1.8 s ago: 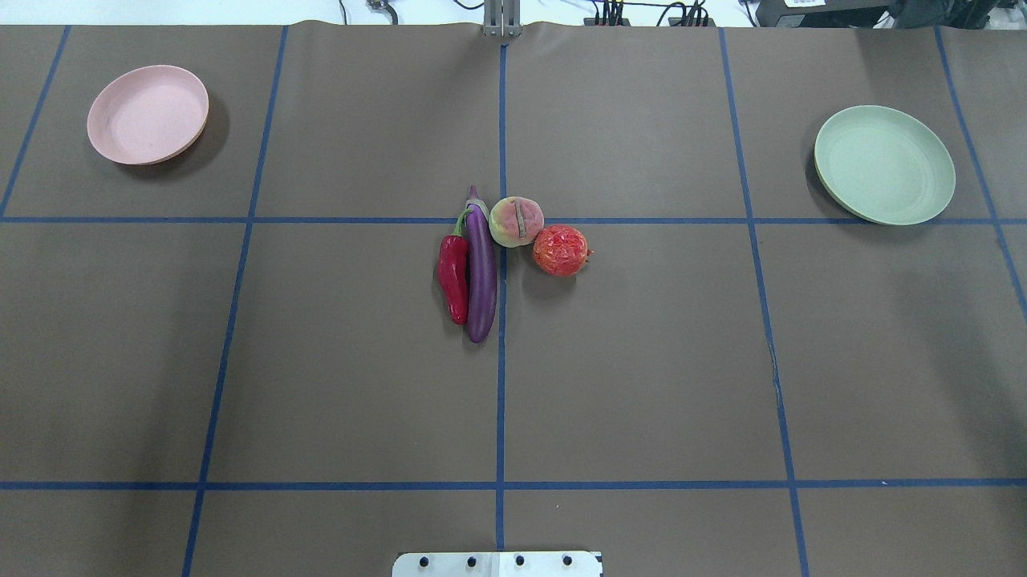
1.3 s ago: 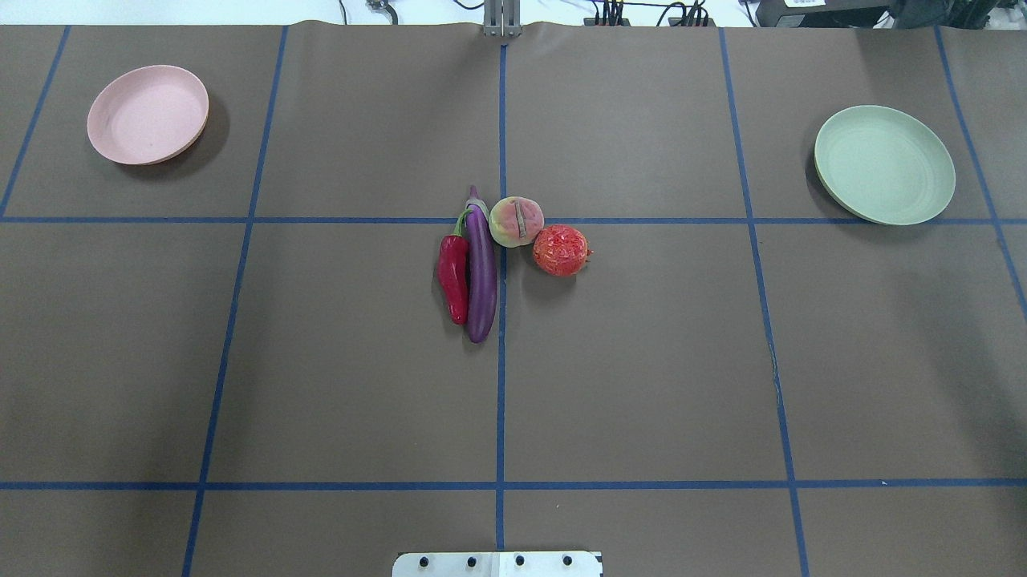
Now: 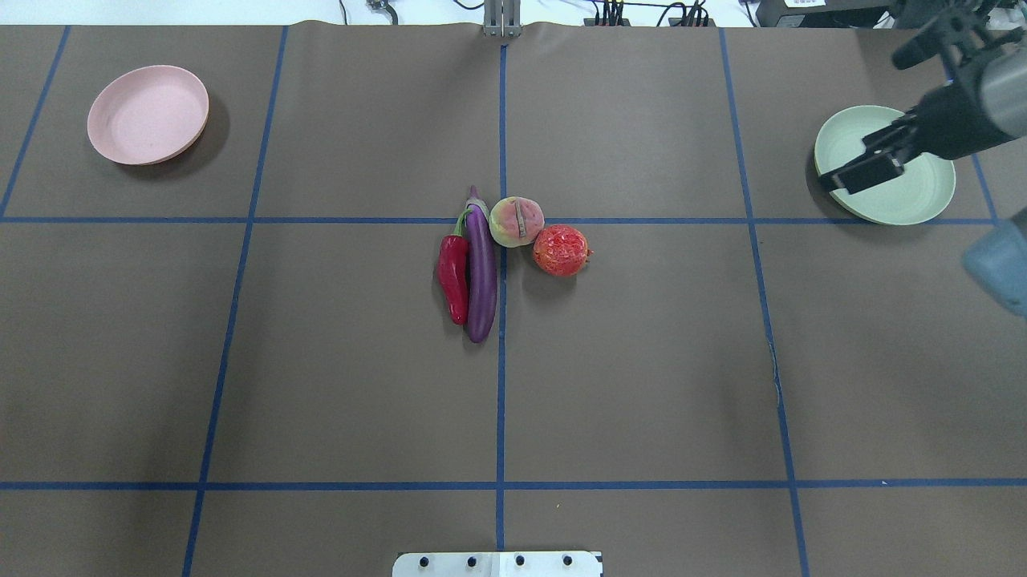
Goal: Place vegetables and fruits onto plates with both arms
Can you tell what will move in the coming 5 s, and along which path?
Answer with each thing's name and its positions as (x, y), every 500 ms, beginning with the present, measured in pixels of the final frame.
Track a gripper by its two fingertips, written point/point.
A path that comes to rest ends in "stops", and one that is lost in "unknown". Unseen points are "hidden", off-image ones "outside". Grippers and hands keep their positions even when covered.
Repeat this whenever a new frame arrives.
red pomegranate: (560, 250) (560, 250) (560, 250) (560, 250) (560, 250) (559, 252) (562, 240) (661, 178) (809, 139) (876, 152) (875, 140)
robot's right gripper: (825, 185)/(864, 149) (639, 220)/(686, 188) (561, 243)/(612, 214) (533, 252)/(584, 225) (534, 262)/(584, 234) (535, 271)/(584, 243) (546, 253)/(587, 229) (638, 199)/(678, 173) (785, 158)/(826, 134) (862, 169)/(897, 144) (839, 152)/(886, 128)

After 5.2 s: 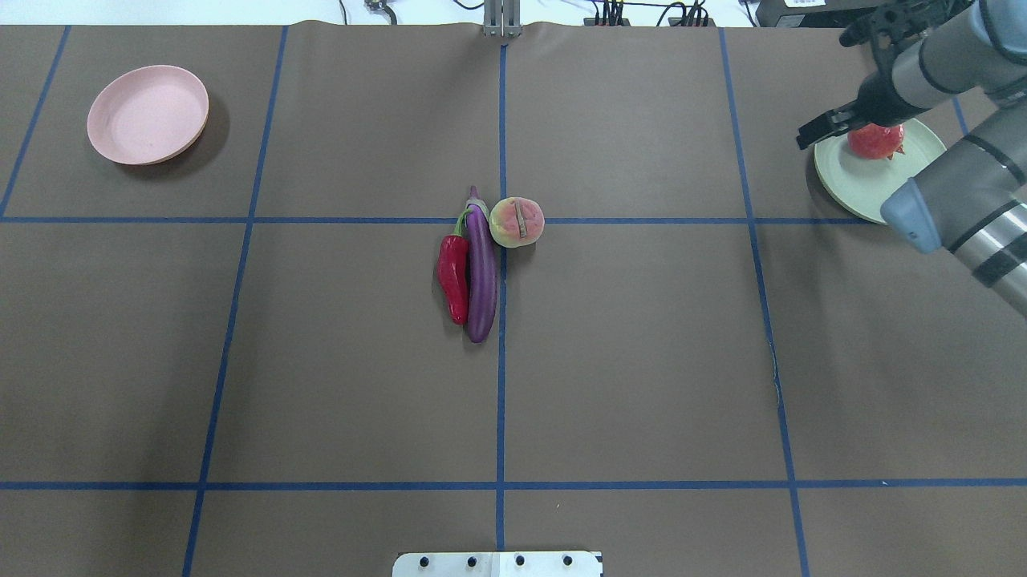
pink-green peach: (517, 221) (517, 221) (517, 221) (517, 221) (517, 221) (517, 221) (517, 221) (526, 209) (541, 190) (595, 160) (772, 141)
robot's right gripper: (799, 144)/(848, 126) (614, 157)/(671, 157) (508, 190)/(568, 199) (489, 203)/(548, 213) (493, 211)/(550, 220) (492, 213)/(548, 222) (493, 216)/(548, 224) (495, 216)/(548, 224) (500, 201)/(550, 205) (570, 161)/(621, 159) (747, 140)/(794, 126)

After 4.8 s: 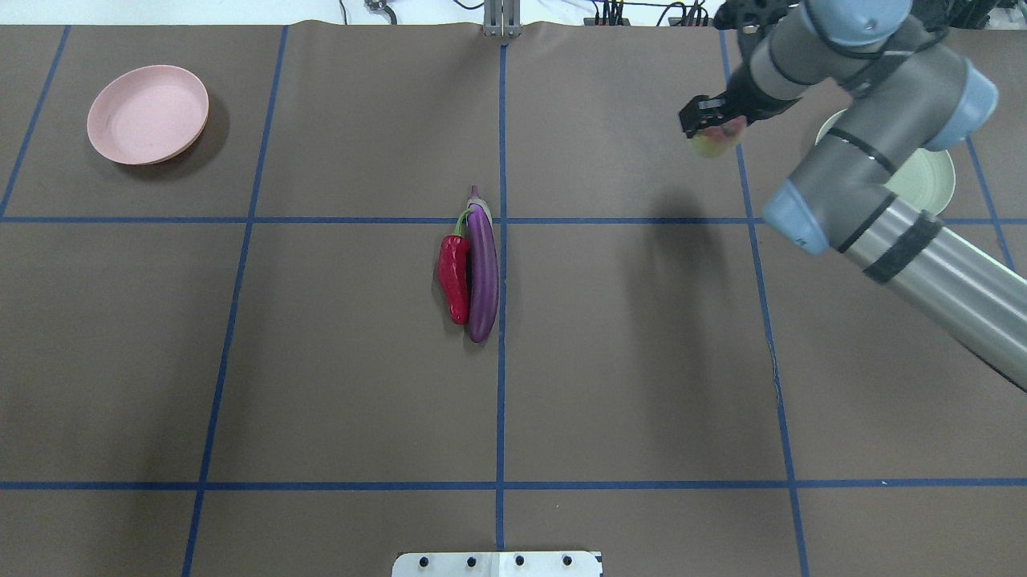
pink-green peach: (717, 130) (881, 162) (903, 147) (918, 138) stops
robot's left gripper: outside outside outside outside outside outside (126, 153)/(171, 175) (322, 209)/(376, 220) (404, 237)/(460, 244) (410, 248)/(460, 254) (431, 263)/(476, 268)
robot's right gripper: (685, 135)/(735, 125) (857, 171)/(899, 151) (912, 191)/(959, 170) (959, 141)/(1010, 130) outside outside outside outside stops

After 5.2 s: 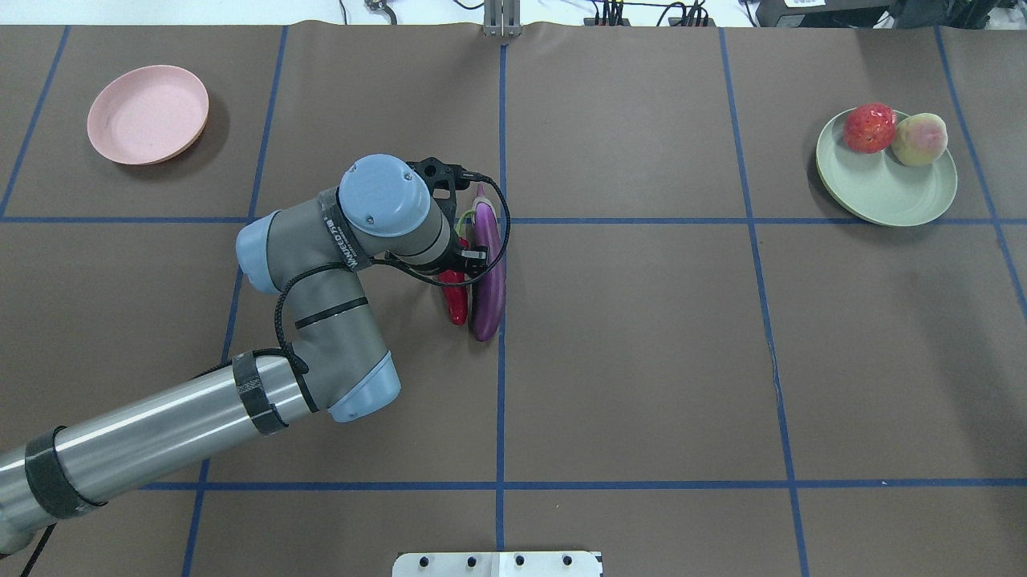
red chili pepper: (454, 276) (445, 255) (378, 195) (241, 114) (165, 91) (164, 111) stops
purple eggplant: (488, 268) (485, 268) (485, 268) (485, 268) (485, 268) (485, 268) (485, 268) (485, 268) (485, 268) (485, 268) (448, 210)
robot's left gripper: (433, 266)/(477, 270) (441, 257)/(460, 259) (381, 186)/(400, 193) (239, 103)/(256, 115) (153, 74)/(175, 91) (143, 62)/(191, 99) (259, 102)/(311, 118) (406, 182)/(461, 182) (464, 235)/(518, 236) (469, 247)/(503, 248) (437, 191)/(459, 197)

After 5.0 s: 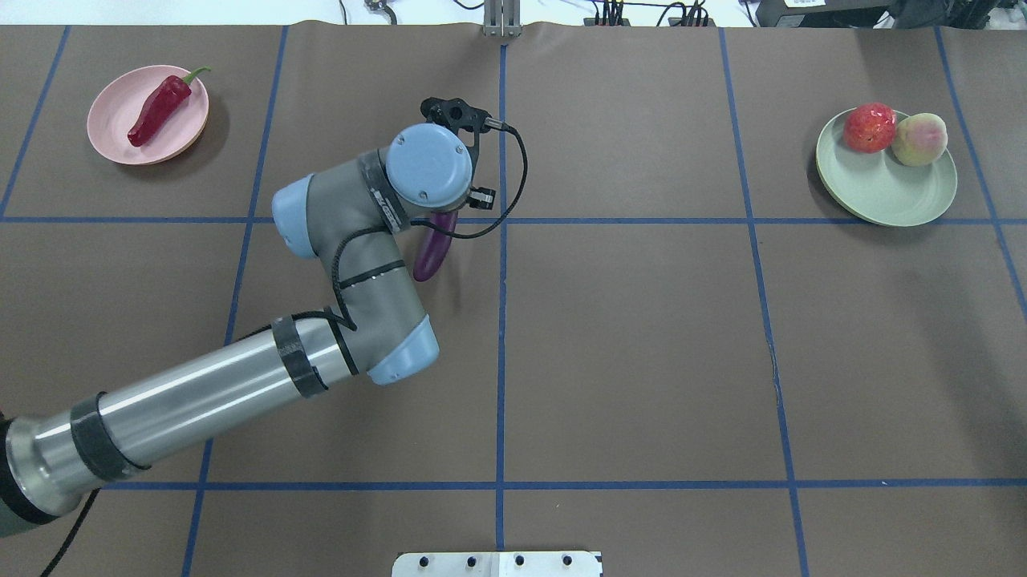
purple eggplant: (448, 210) (298, 107) (166, 67) (122, 67) (135, 95) (143, 104) stops
robot's left gripper: (437, 191)/(459, 197) (292, 102)/(312, 116) (147, 45)/(165, 61) (116, 55)/(136, 71) (110, 57)/(154, 95) (100, 30)/(148, 65) outside/(8, 100) outside outside outside outside

